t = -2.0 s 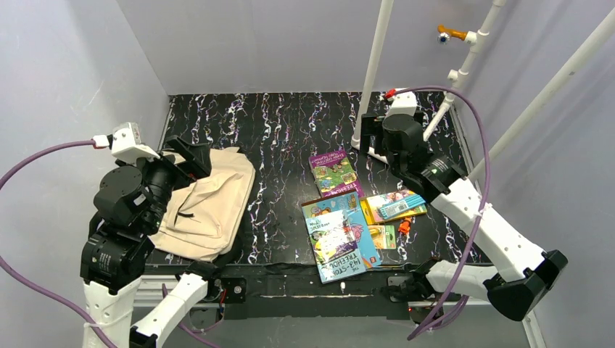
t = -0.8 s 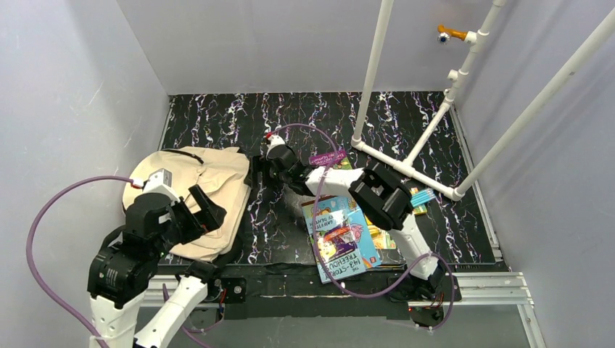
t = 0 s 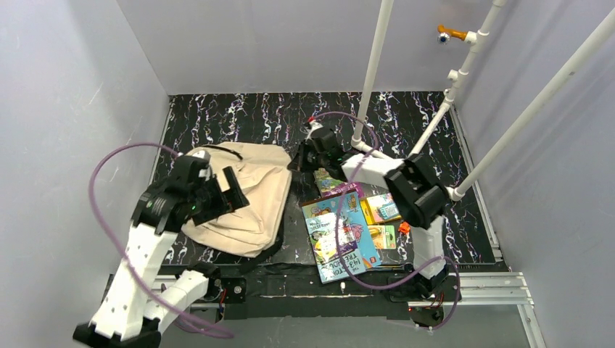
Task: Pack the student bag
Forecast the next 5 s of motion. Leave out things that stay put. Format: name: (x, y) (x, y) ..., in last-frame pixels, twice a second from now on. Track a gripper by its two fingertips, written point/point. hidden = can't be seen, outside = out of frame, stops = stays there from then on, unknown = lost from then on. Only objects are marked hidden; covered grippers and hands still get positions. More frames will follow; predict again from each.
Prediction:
beige backpack: (236, 198) (248, 212) (248, 212) (248, 207) (250, 193) (250, 190) (250, 192) (249, 193) (247, 193) (246, 199) (245, 201)
robot's left gripper: (220, 211)/(248, 202) (245, 163)/(264, 162) (253, 167)/(261, 167) (249, 166)/(249, 166) (217, 149)/(217, 149) (236, 157)/(254, 152) (248, 156)/(251, 156) (222, 143)/(222, 143) (232, 150)/(232, 150) stops
robot's right gripper: (288, 167)/(288, 167) (305, 181)/(305, 181) (304, 182)/(304, 182) (303, 181)/(303, 181) (303, 152)/(303, 152) (302, 155)/(302, 155) (301, 156)/(301, 156) (298, 147)/(298, 147) (282, 148)/(296, 132) (237, 169)/(241, 148) (231, 163)/(235, 140)

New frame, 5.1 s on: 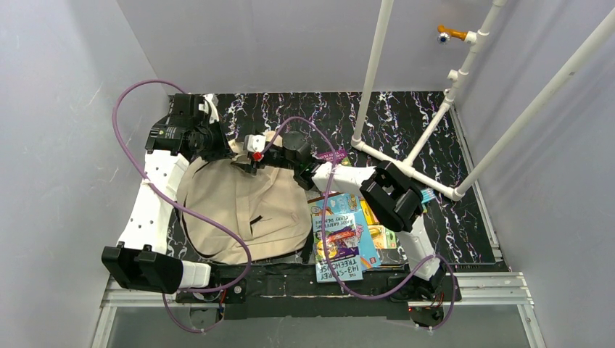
beige backpack: (245, 201) (240, 197) (239, 190) (241, 194) (243, 193) (246, 176) (248, 164) (253, 175) (257, 182) stops
robot's left gripper: (233, 154)/(233, 154) (218, 153)/(218, 153) (198, 173)/(198, 173) (212, 161)/(212, 161) (216, 165)/(216, 165) (216, 167)/(216, 167) (213, 183)/(213, 183) (230, 188)/(230, 188) (226, 189)/(226, 189) (233, 193)/(233, 193) (239, 208)/(239, 208)
robot's right gripper: (230, 163)/(235, 140) (231, 148)/(231, 147) (248, 129)/(249, 129) (253, 150)/(261, 129) (219, 166)/(214, 137) (212, 154)/(211, 152) (223, 105)/(223, 105) (230, 115)/(234, 112) (235, 157)/(236, 128) (250, 152)/(269, 135) (249, 215)/(260, 195)

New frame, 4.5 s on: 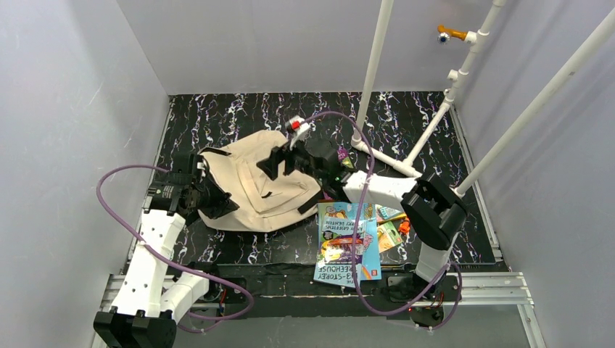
robot's left gripper: (238, 206)/(238, 206) (240, 214)/(240, 214) (242, 213)/(242, 213) (239, 210)/(239, 210) (236, 208)/(237, 207) (203, 206)/(226, 184) (220, 204)/(225, 199) (219, 206)/(219, 206) (202, 207)/(202, 207) (217, 202)/(217, 202) (217, 205)/(217, 205)
robot's right gripper: (257, 164)/(275, 151) (239, 222)/(247, 201) (232, 224)/(237, 208) (229, 217)/(231, 209) (229, 211)/(229, 211) (235, 206)/(235, 206) (235, 207)/(235, 207) (252, 209)/(252, 209) (275, 218)/(275, 218) (239, 218)/(242, 205) (243, 218)/(252, 201)

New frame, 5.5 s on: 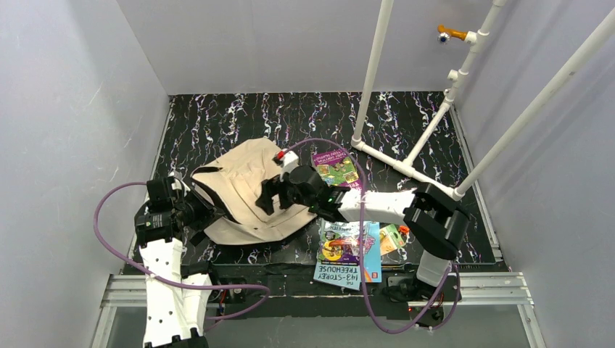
beige backpack: (252, 193) (243, 193) (231, 192) (220, 191) stops
light blue Treehouse book: (340, 254) (340, 254) (340, 254) (340, 254) (340, 254) (340, 254) (337, 253) (322, 245) (316, 240) stops
robot's left gripper: (223, 211)/(223, 211) (214, 209)/(214, 209) (221, 217)/(221, 217) (250, 208)/(250, 207) (257, 205)/(272, 189) (269, 213)/(291, 209) (307, 235)/(331, 237) (314, 238)/(331, 239) (287, 225)/(309, 223) (288, 219)/(312, 217) (288, 213)/(312, 212)
robot's right gripper: (257, 202)/(277, 190) (288, 219)/(310, 217) (253, 177)/(271, 178) (258, 154)/(280, 150) (320, 188)/(345, 180) (347, 200)/(373, 198) (355, 230)/(375, 231) (341, 231)/(353, 231) (323, 201)/(339, 201) (360, 235)/(386, 239) (361, 253)/(381, 259)

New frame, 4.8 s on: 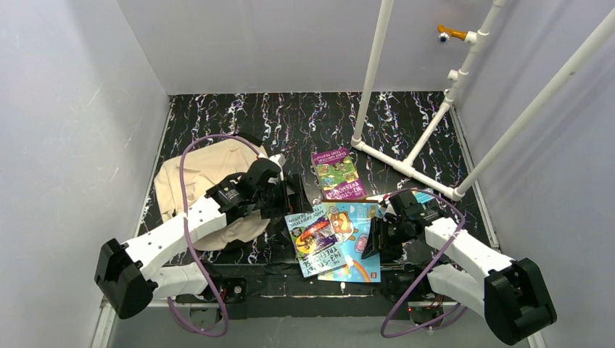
blue cartoon sketchbook: (350, 241) (348, 218) (351, 165) (292, 163) (280, 177) (272, 189) (263, 180) (254, 161) (256, 155) (262, 162) (274, 176)
robot's left gripper: (288, 212)/(312, 211) (285, 210)/(309, 209) (273, 193)/(298, 190) (244, 198)/(262, 183) (259, 193)/(262, 179) (254, 179)/(253, 173) (248, 172)/(250, 170) (246, 152)/(246, 151) (243, 157)/(243, 157) (237, 182)/(250, 166) (221, 170)/(249, 164)
robot's right gripper: (362, 256)/(374, 260) (368, 232)/(368, 232) (350, 169)/(350, 169) (299, 167)/(299, 167) (295, 180)/(295, 180) (294, 186)/(294, 186) (291, 184)/(291, 184) (267, 166)/(270, 174) (276, 154)/(273, 163) (286, 149)/(286, 149) (290, 173)/(290, 173)

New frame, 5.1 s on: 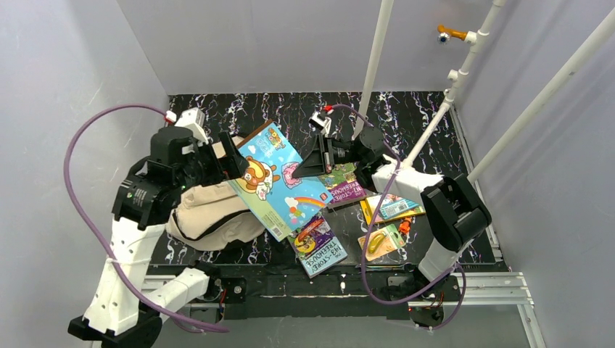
blue cartoon sketchbook: (278, 180) (294, 210) (295, 218) (294, 222) (286, 223) (276, 213) (269, 202) (267, 191) (265, 180) (277, 179) (291, 179)
robot's left gripper: (217, 167)/(247, 163) (245, 173)/(268, 180) (267, 187)/(276, 192) (246, 177)/(268, 184) (263, 190)/(272, 194) (260, 191)/(260, 191) (245, 168)/(245, 168) (236, 160)/(236, 160) (233, 159)/(233, 159) (224, 166)/(234, 164) (222, 198)/(246, 198)
robot's right gripper: (291, 175)/(291, 175) (302, 200)/(302, 200) (305, 208)/(305, 208) (304, 213)/(304, 213) (303, 214)/(302, 214) (302, 213)/(295, 207) (287, 193)/(283, 196) (287, 177)/(280, 183) (287, 173)/(284, 176) (289, 180)/(289, 180) (312, 168)/(312, 168)

